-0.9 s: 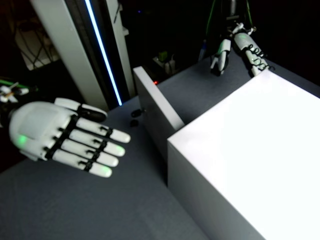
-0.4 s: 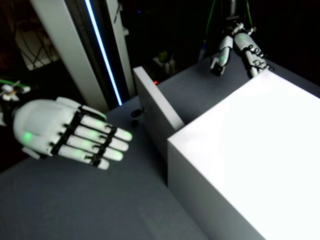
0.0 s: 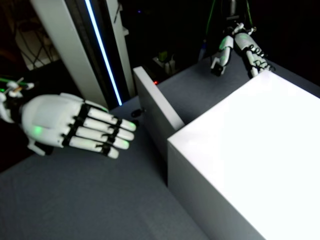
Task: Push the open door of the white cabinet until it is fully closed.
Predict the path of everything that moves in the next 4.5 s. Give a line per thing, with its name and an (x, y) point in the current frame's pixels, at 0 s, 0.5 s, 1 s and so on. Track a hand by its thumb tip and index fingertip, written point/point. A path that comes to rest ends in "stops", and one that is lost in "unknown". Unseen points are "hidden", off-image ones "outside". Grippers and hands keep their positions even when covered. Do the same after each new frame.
white cabinet door with black knob: (157, 119) (157, 119) (166, 117) (178, 115) (191, 113) (201, 112) hidden hidden hidden hidden
left robot hand: (109, 113)/(135, 127) (120, 107)/(148, 116) (129, 104)/(156, 109) (142, 100)/(170, 103) (154, 96)/(183, 97) (165, 94)/(196, 94) (169, 97)/(204, 104) (169, 94)/(205, 103) (150, 83)/(187, 91) (128, 94)/(160, 110)
right robot hand: (218, 74)/(257, 79) (218, 74)/(258, 77) (218, 74)/(261, 76) (219, 72)/(263, 75) (220, 71)/(265, 73) (221, 71)/(267, 71) (221, 71)/(267, 71) (221, 71)/(268, 71) (221, 70)/(269, 67) (222, 69)/(275, 59)

